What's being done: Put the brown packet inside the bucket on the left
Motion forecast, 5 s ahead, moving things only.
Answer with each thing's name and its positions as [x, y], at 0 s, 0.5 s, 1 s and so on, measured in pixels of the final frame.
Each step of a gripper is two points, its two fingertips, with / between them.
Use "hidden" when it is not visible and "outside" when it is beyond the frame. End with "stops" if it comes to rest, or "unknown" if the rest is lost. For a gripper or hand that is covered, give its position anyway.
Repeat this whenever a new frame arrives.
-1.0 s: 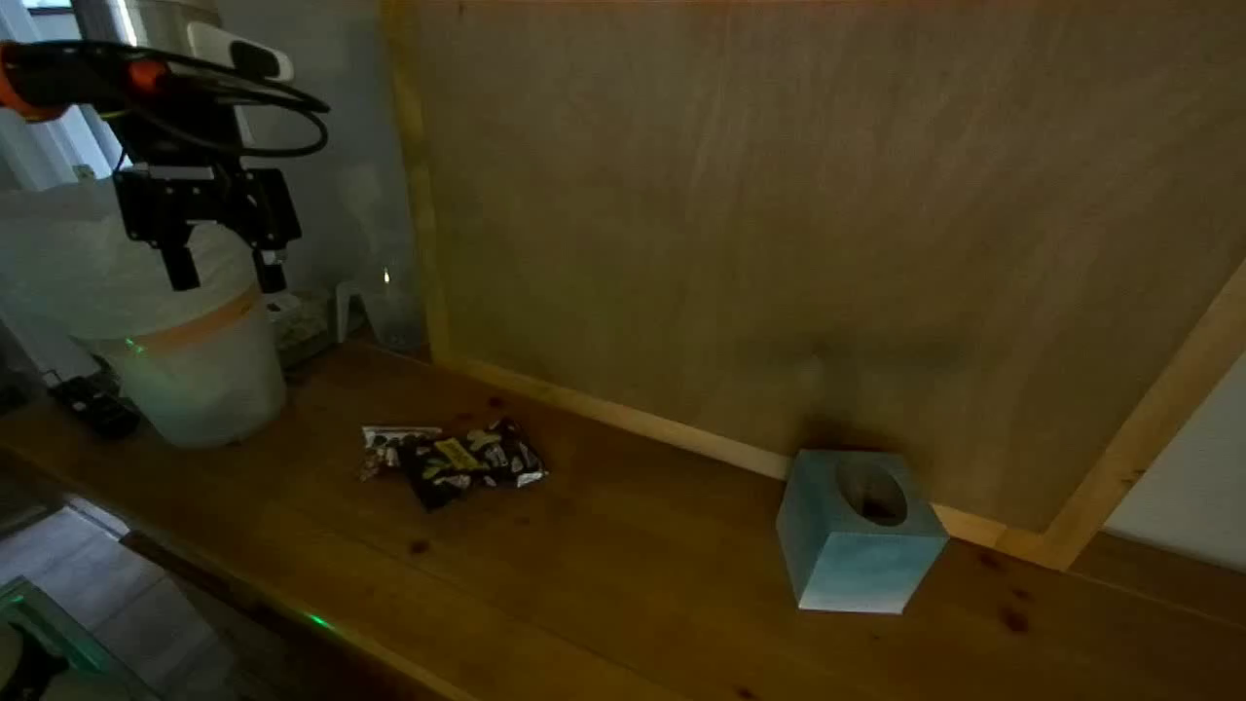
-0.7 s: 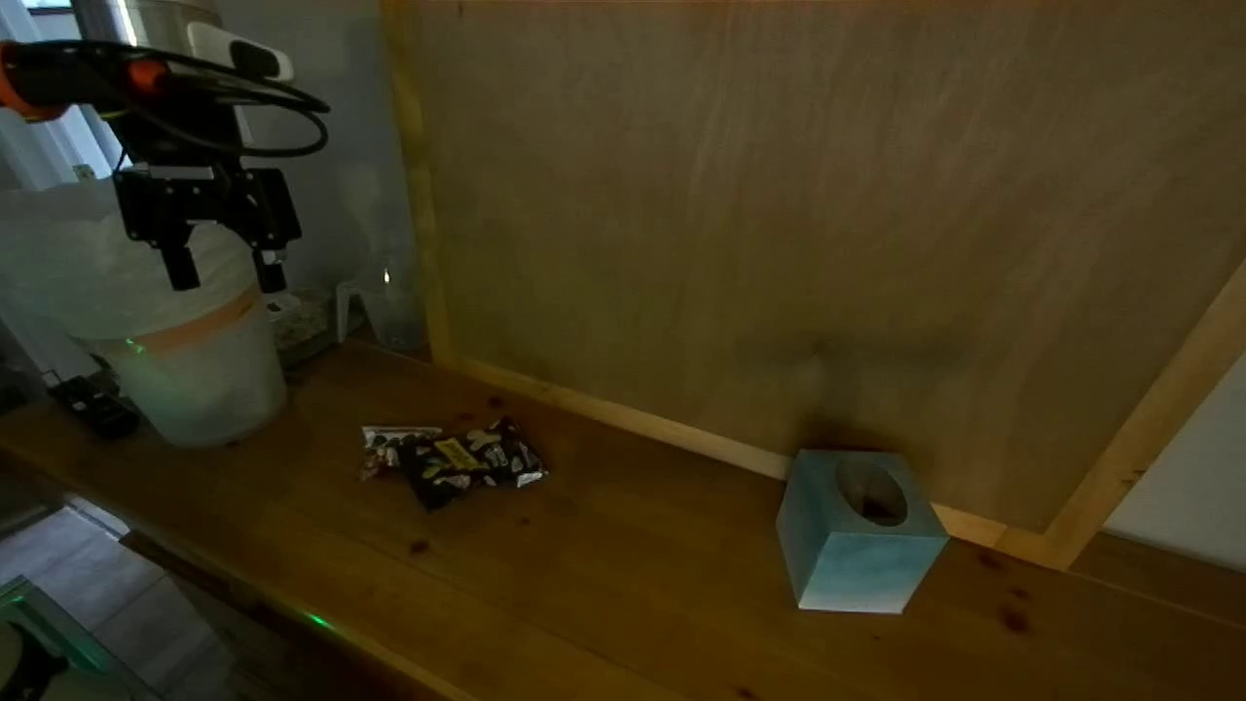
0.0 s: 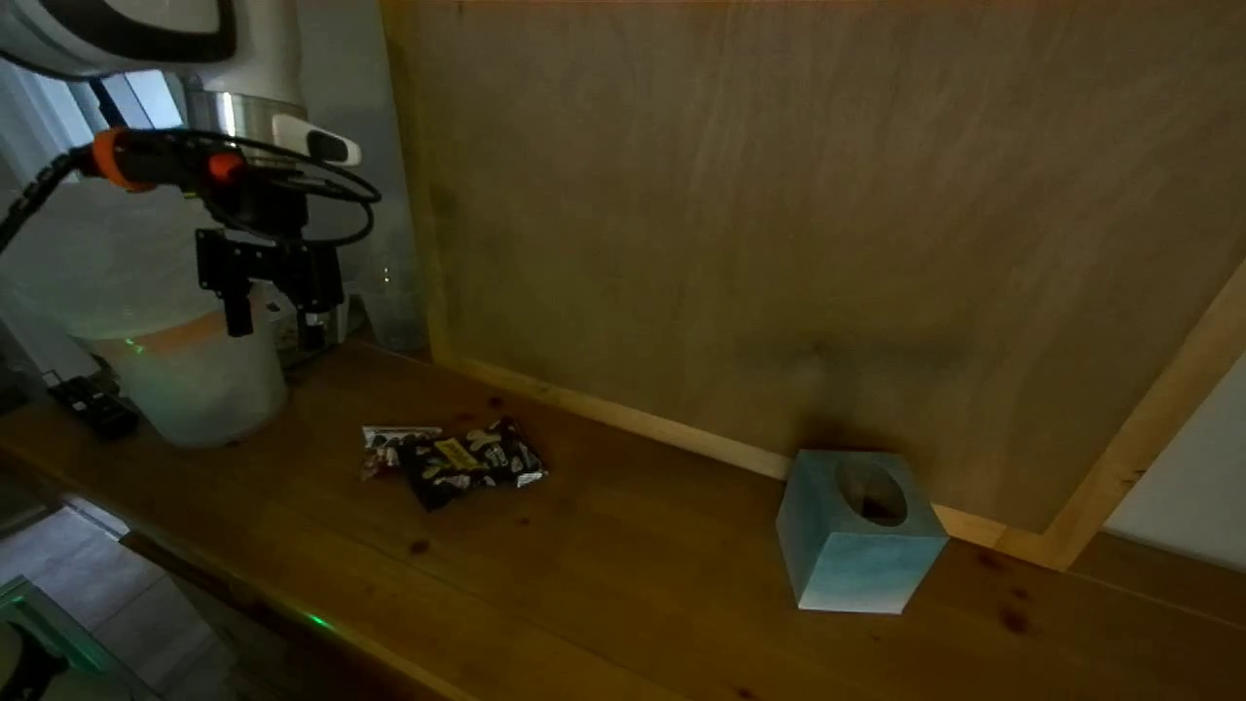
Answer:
gripper: [311, 345]/[246, 334] [357, 384]/[308, 365] [357, 382]/[307, 363] [361, 387]/[316, 367] [426, 421]/[400, 394] [433, 433]/[411, 405] [428, 437]/[407, 409] [411, 440]/[394, 408] [396, 447]/[384, 420] [387, 446]/[383, 436] [380, 438]/[380, 438]

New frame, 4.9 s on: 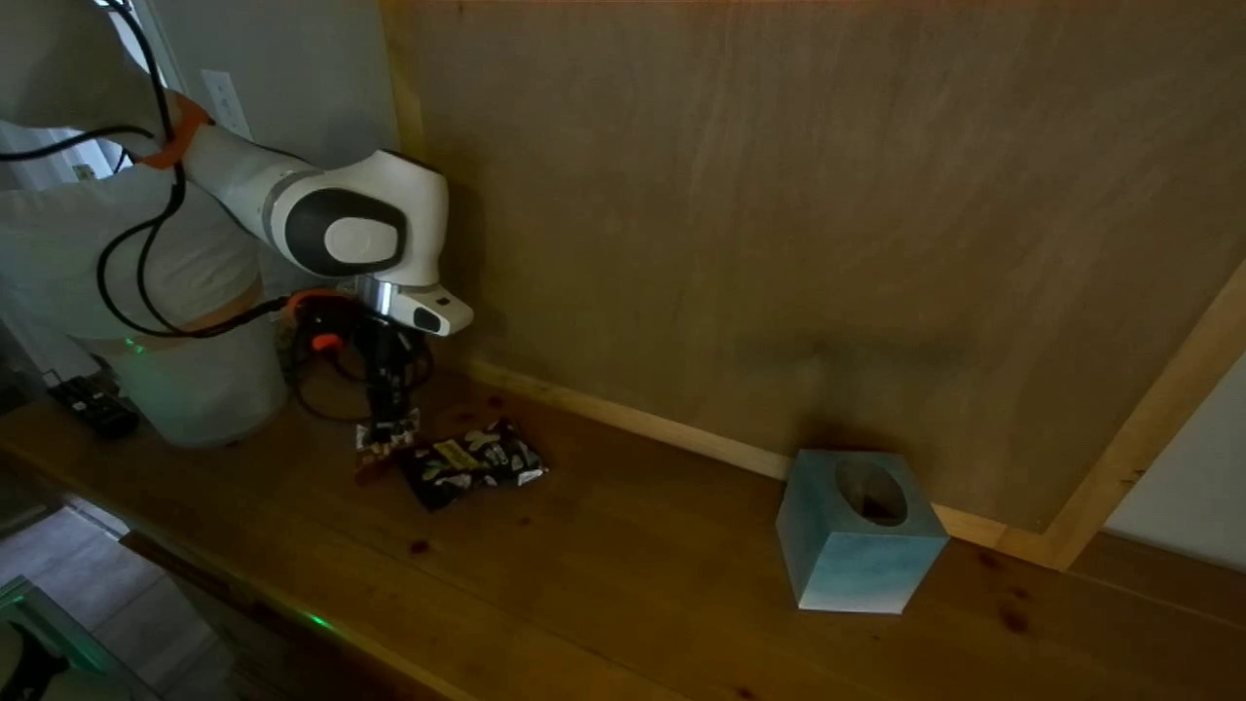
brown snack packet: [389, 444] [386, 422] [385, 358] [384, 294] [339, 228] [286, 179] [230, 161] [197, 136] [166, 163] hidden hidden
gripper: [381, 440]/[381, 439] [378, 420]/[378, 420] [375, 352]/[375, 352] [368, 292]/[368, 292] [334, 203]/[334, 203] [267, 180]/[267, 180] [219, 159]/[218, 159] [184, 131]/[183, 131] [147, 160]/[146, 160] [170, 193]/[140, 194] [187, 167]/[105, 164]

